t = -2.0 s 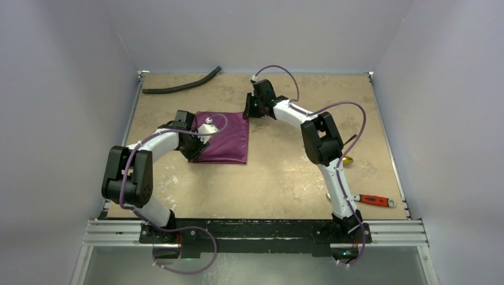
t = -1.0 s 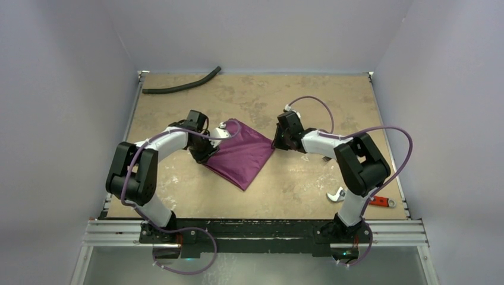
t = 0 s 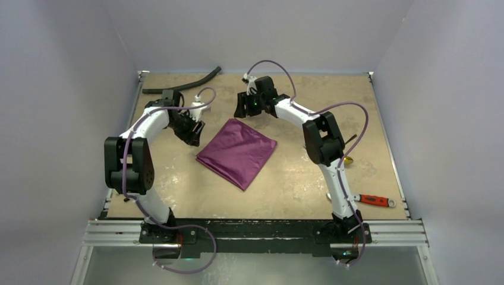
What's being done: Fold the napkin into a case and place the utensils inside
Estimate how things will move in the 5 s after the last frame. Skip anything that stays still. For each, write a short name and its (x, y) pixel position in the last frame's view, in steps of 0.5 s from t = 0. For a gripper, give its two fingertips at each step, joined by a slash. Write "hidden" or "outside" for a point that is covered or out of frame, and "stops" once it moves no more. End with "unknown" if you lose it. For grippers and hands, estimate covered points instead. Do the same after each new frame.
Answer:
robot's left gripper: (192, 139)/(199, 144) (193, 154)/(199, 160) (192, 154)/(198, 159) (192, 154)/(197, 159) (192, 153)/(197, 158) (192, 152)/(197, 157) (191, 153)/(196, 158) (191, 153)/(196, 158) (191, 153)/(196, 157) (191, 152)/(196, 157) (193, 142)/(198, 147)
robot's right gripper: (235, 115)/(244, 113) (230, 119)/(237, 116) (231, 120)/(233, 119) (232, 119)/(232, 119) (233, 112)/(233, 112) (238, 128)/(238, 128) (236, 145)/(236, 145) (239, 165)/(239, 165) (240, 175)/(240, 175) (242, 184)/(242, 184) (240, 188)/(246, 182)

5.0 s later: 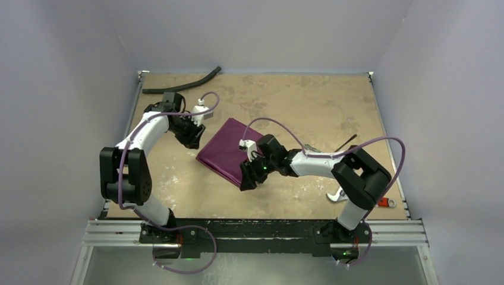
purple cloth napkin: (236, 153) (236, 153) (237, 152) (236, 149) (237, 148) (237, 148) (237, 148) (237, 148) (239, 147) (229, 150) (223, 152)
robot's left gripper: (194, 142)/(199, 147) (202, 148)/(206, 152) (199, 152)/(203, 157) (201, 155)/(205, 159) (187, 124)/(200, 134) (196, 125)/(203, 145) (210, 157)/(205, 178) (206, 158)/(201, 173) (206, 161)/(206, 162) (197, 163)/(197, 164) (186, 170)/(186, 171)
robot's right gripper: (241, 188)/(247, 182) (256, 153)/(257, 152) (264, 154)/(264, 154) (264, 145)/(264, 145) (243, 148)/(251, 142) (250, 165)/(265, 148) (249, 165)/(264, 148) (251, 174)/(264, 157) (249, 181)/(259, 162) (243, 184)/(251, 165) (231, 189)/(238, 168)

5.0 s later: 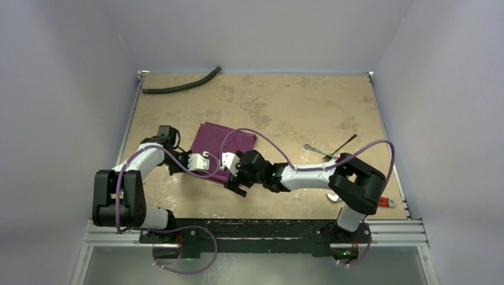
purple cloth napkin: (223, 152) (223, 152) (223, 152) (223, 151) (223, 148) (221, 155) (220, 169) (219, 159) (219, 147) stops
robot's left gripper: (186, 170)/(186, 171) (186, 170)/(186, 171) (184, 169)/(184, 170) (184, 168)/(184, 169) (186, 158)/(186, 159) (180, 163)/(180, 165) (188, 150)/(188, 152) (204, 127)/(205, 127) (197, 101)/(209, 109) (210, 113)/(216, 119) (242, 112)/(247, 118)
robot's right gripper: (232, 188)/(239, 167) (229, 191)/(236, 172) (229, 186)/(235, 173) (230, 182)/(231, 180) (233, 178)/(233, 178) (227, 177)/(227, 177) (235, 164)/(235, 164) (248, 137)/(248, 137) (248, 124)/(257, 120) (252, 127)/(256, 126) (249, 134)/(256, 134)

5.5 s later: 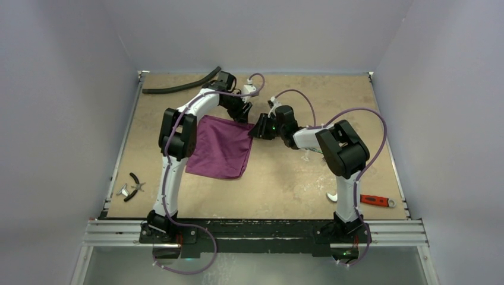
purple cloth napkin: (219, 147) (219, 147) (219, 147) (219, 147) (219, 147) (219, 147) (220, 145) (221, 145) (222, 143) (226, 141) (229, 139)
robot's left gripper: (244, 117)/(248, 123) (244, 118)/(247, 123) (244, 118)/(247, 122) (244, 118)/(246, 121) (244, 118)/(246, 121) (244, 118)/(246, 121) (244, 118)/(246, 121) (244, 118)/(245, 121) (222, 91)/(234, 103) (219, 115)/(225, 122) (212, 116)/(217, 121)
robot's right gripper: (249, 134)/(253, 134) (249, 130)/(250, 131) (248, 130)/(252, 131) (247, 131)/(252, 132) (247, 132)/(251, 133) (247, 130)/(250, 131) (249, 128)/(249, 128) (247, 124)/(247, 124) (248, 122)/(252, 123) (247, 114)/(251, 114) (249, 119)/(249, 119)

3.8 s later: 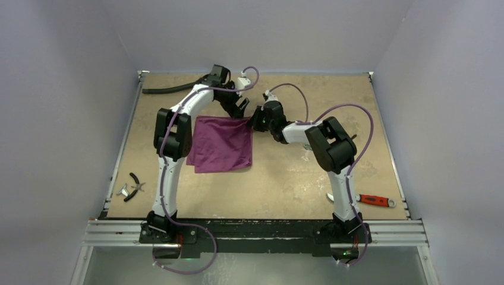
purple cloth napkin: (221, 144) (224, 142) (228, 140) (231, 138) (231, 138) (231, 138) (231, 138) (232, 137) (225, 137) (222, 138) (218, 142)
robot's left gripper: (234, 105)/(243, 117) (217, 107)/(225, 117) (214, 118)/(219, 123) (212, 113)/(217, 118) (196, 96)/(210, 106) (196, 133)/(201, 152) (207, 141)/(205, 161) (208, 145)/(206, 158) (200, 145)/(199, 151) (193, 148)/(193, 149) (190, 154)/(189, 155)
robot's right gripper: (248, 123)/(249, 124) (250, 119)/(256, 120) (243, 113)/(244, 113) (251, 116)/(252, 116) (245, 111)/(259, 106) (256, 137)/(267, 117) (256, 167)/(259, 147) (250, 162)/(253, 144) (239, 166)/(241, 150) (233, 166)/(235, 155) (232, 165)/(232, 165)

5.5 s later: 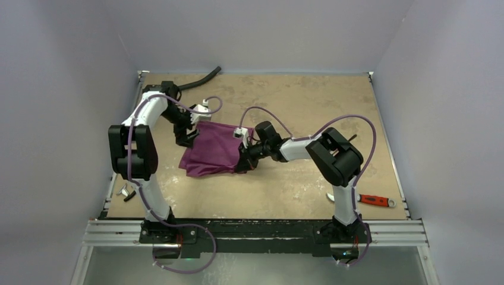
purple cloth napkin: (217, 149) (217, 150) (220, 146) (220, 145) (221, 143) (221, 140) stops
robot's left gripper: (193, 131)/(194, 148) (216, 129)/(219, 143) (216, 130)/(218, 140) (218, 133)/(219, 141) (218, 134)/(219, 141) (213, 122)/(216, 135) (217, 121)/(222, 130) (222, 124)/(224, 130) stops
robot's right gripper: (235, 170)/(235, 170) (236, 169)/(236, 169) (239, 162)/(239, 162) (240, 153)/(240, 153) (246, 148)/(246, 148) (248, 146)/(248, 146) (242, 148)/(242, 148) (241, 142)/(241, 142) (241, 136)/(244, 137) (251, 120)/(258, 120) (246, 144)/(250, 144)

